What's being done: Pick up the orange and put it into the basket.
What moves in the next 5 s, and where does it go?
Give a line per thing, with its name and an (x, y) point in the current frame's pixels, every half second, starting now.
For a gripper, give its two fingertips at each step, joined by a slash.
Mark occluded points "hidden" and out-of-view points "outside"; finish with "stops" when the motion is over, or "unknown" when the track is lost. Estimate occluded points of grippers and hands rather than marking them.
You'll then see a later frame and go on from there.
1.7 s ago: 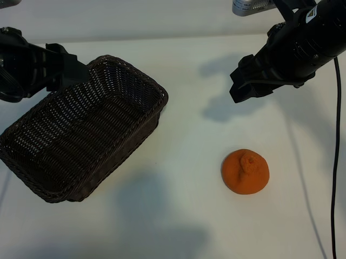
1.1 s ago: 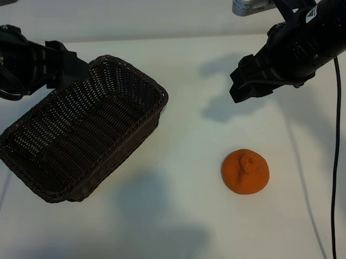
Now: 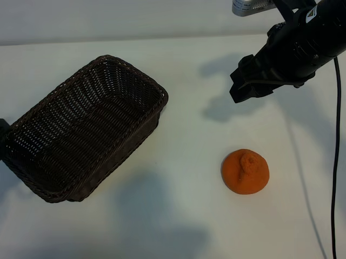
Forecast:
dark brown wicker basket: (83, 128) (83, 128) (83, 128) (83, 128) (85, 128) (90, 124) (108, 123) (116, 121) (119, 111) (131, 98) (148, 91)
robot's left gripper: outside/(0, 148) outside outside/(17, 167) (12, 190)/(36, 169) (28, 192)/(48, 174) (42, 182)/(49, 176) (62, 170)/(67, 165) (44, 157)/(50, 153) (49, 142)/(55, 139) (53, 114)/(59, 112) (87, 109)/(93, 107)
robot's right gripper: (236, 96)/(261, 87) (236, 96)/(261, 87) (237, 99)/(262, 90) (238, 102)/(263, 93) stops

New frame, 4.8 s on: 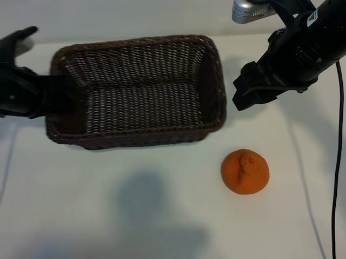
dark brown wicker basket: (137, 92) (159, 90) (166, 95) (169, 103) stops
robot's left gripper: (67, 108)/(73, 106) (98, 101)/(104, 100) (106, 114)/(112, 112) (107, 113)/(113, 111) (101, 117)/(124, 110) (93, 106)/(116, 98) (62, 96)/(89, 91) (52, 92)/(80, 87) (61, 91)/(87, 84) (66, 83)/(92, 77) (68, 82)/(93, 75)
robot's right gripper: (239, 103)/(263, 94) (239, 103)/(263, 94) (239, 103)/(263, 94) (239, 103)/(263, 94) (239, 103)/(263, 94) (239, 103)/(263, 94) (239, 103)/(263, 94) (236, 102)/(261, 93) (278, 103)/(304, 88) (296, 134)/(323, 118) (277, 163)/(301, 150)

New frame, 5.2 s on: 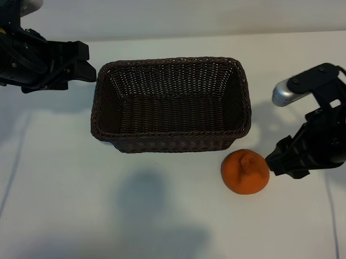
orange: (245, 172) (245, 172) (243, 171) (240, 169) (237, 164) (238, 151) (248, 123) (243, 101) (212, 92) (189, 108) (188, 114)
robot's right gripper: (271, 164)/(295, 151) (251, 171)/(273, 161) (236, 175)/(256, 167) (232, 170)/(237, 168) (234, 167)/(236, 166) (241, 155)/(243, 154) (268, 138)/(270, 137) (256, 91)/(258, 90) (214, 86)/(216, 85) (189, 104)/(191, 102) (174, 100)/(196, 85)

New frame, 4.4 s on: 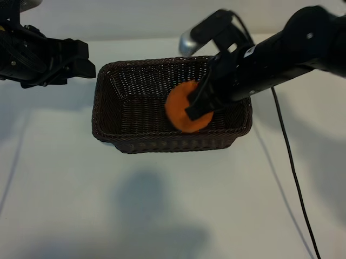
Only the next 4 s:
orange: (189, 107) (188, 113) (187, 119) stops
robot's right gripper: (191, 102)/(192, 100) (176, 100)/(194, 86) (173, 110)/(198, 96) (204, 103)/(231, 88) (242, 77)/(270, 60) (243, 76)/(273, 61) (233, 84)/(262, 71) (235, 88)/(263, 75) (235, 88)/(262, 75)

